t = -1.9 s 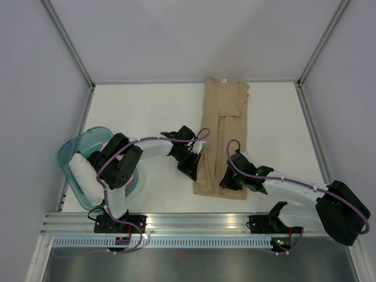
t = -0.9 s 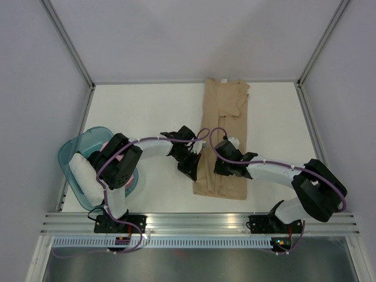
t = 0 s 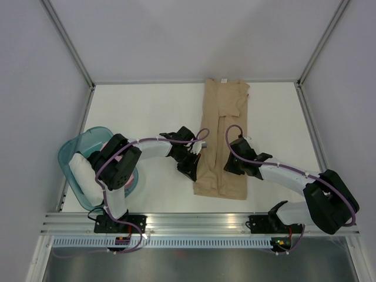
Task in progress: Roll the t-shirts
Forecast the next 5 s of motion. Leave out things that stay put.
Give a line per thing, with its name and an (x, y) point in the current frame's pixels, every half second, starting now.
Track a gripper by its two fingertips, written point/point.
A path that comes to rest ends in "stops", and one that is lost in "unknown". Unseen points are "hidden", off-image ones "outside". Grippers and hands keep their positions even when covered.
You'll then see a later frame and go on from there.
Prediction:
robot's left gripper: (196, 180)/(196, 180) (196, 180)/(196, 180) (196, 180)/(196, 180) (195, 181)/(195, 181) (195, 181)/(195, 181) (190, 176)/(194, 179) (189, 179)/(185, 189) (197, 180)/(192, 190) (200, 183)/(195, 192) (199, 189)/(199, 189) (199, 186)/(199, 186)
robot's right gripper: (225, 168)/(227, 169) (213, 178)/(220, 179) (215, 185)/(215, 185) (218, 191)/(218, 191) (220, 174)/(223, 175) (230, 152)/(238, 153) (243, 146)/(256, 138) (253, 193)/(253, 181) (247, 204)/(242, 193) (242, 197)/(242, 197) (241, 193)/(241, 193)

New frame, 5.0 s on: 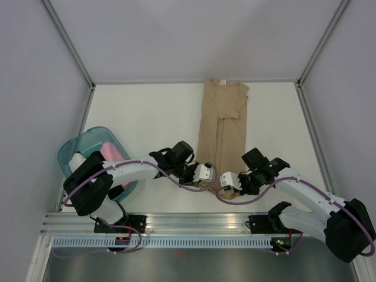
robot's left gripper: (199, 186)/(199, 186) (198, 177)/(198, 177) (198, 174)/(198, 174) (196, 174)/(196, 174) (192, 170)/(194, 172) (193, 158)/(195, 164) (197, 171)/(195, 181) (196, 169)/(194, 179) (195, 177)/(192, 188) (197, 174)/(194, 181) (196, 175)/(196, 176)
robot's right gripper: (241, 193)/(241, 193) (239, 186)/(239, 186) (240, 177)/(241, 173) (240, 173)/(241, 169) (236, 179)/(236, 178) (238, 178)/(238, 177) (238, 177)/(238, 176) (241, 178)/(241, 177) (242, 175)/(242, 171) (240, 184)/(240, 178) (238, 188)/(237, 183)

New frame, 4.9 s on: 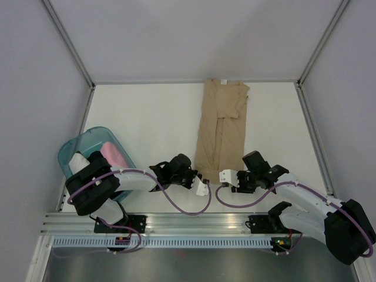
tan t-shirt: (222, 135) (220, 138) (219, 139) (219, 138) (218, 137) (218, 137) (218, 137) (218, 137) (218, 137) (217, 138) (216, 140)
robot's left gripper: (197, 174)/(196, 176) (195, 184)/(195, 184) (191, 182)/(191, 182) (192, 174)/(192, 174) (193, 171)/(193, 171) (190, 168)/(191, 171) (186, 154)/(188, 162) (191, 173)/(190, 183) (193, 175)/(193, 175) (192, 182)/(192, 182) (190, 183)/(190, 183)
robot's right gripper: (238, 190)/(237, 183) (239, 191)/(239, 191) (239, 189)/(239, 189) (239, 176)/(239, 176) (239, 172)/(240, 168) (236, 180)/(237, 179) (235, 175)/(235, 173) (236, 175)/(236, 174) (237, 177)/(238, 173) (236, 191)/(235, 182) (231, 185)/(231, 185)

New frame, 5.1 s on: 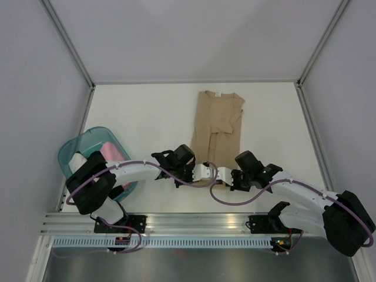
robot's left gripper: (190, 184)/(190, 184) (190, 183)/(190, 183) (190, 177)/(190, 177) (189, 176)/(189, 176) (187, 176)/(187, 176) (185, 176)/(185, 176) (185, 176)/(185, 176) (185, 177)/(185, 177) (185, 177)/(185, 177) (184, 178)/(184, 178) (181, 178)/(180, 187)
robot's right gripper: (233, 186)/(233, 186) (236, 191)/(236, 191) (235, 181)/(235, 178) (225, 158)/(230, 151) (226, 167)/(233, 164) (225, 174)/(232, 173) (229, 183)/(229, 183) (227, 172)/(234, 172) (219, 186)/(229, 182) (223, 188)/(226, 187) (226, 186)/(226, 186)

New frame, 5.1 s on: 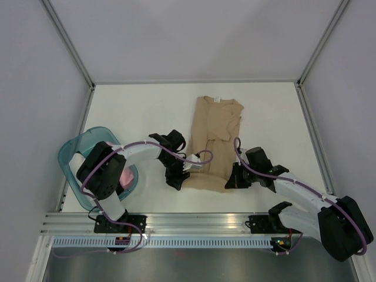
robot's left gripper: (181, 181)/(180, 189) (180, 188)/(180, 188) (180, 181)/(180, 181) (179, 182)/(179, 182) (180, 181)/(180, 181) (180, 181)/(180, 181) (179, 181)/(179, 181) (178, 180)/(178, 180) (179, 178)/(179, 178) (180, 169)/(181, 173) (174, 174)/(176, 179)
robot's right gripper: (226, 187)/(226, 187) (224, 192)/(224, 192) (224, 186)/(228, 188) (229, 175)/(235, 176) (225, 192)/(230, 193) (227, 192)/(227, 192) (232, 191)/(232, 191) (232, 187)/(237, 188) (228, 186)/(231, 187) (229, 182)/(229, 182) (229, 181)/(232, 182)

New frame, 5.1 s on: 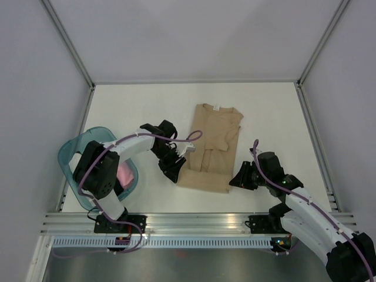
robot's left gripper: (174, 177)/(177, 182) (179, 178)/(181, 182) (181, 179)/(181, 179) (181, 176)/(181, 176) (180, 176)/(180, 176) (179, 166)/(182, 172) (180, 175)/(177, 188) (181, 174)/(180, 179) (183, 175)/(183, 176) (181, 177)/(181, 178) (178, 183)/(178, 184)
robot's right gripper: (229, 183)/(232, 184) (229, 189)/(232, 190) (229, 186)/(229, 186) (233, 188)/(233, 188) (232, 179)/(236, 180) (222, 162)/(229, 159) (225, 158)/(233, 149) (227, 173)/(232, 163) (219, 192)/(220, 180) (222, 186)/(222, 186) (222, 190)/(222, 190)

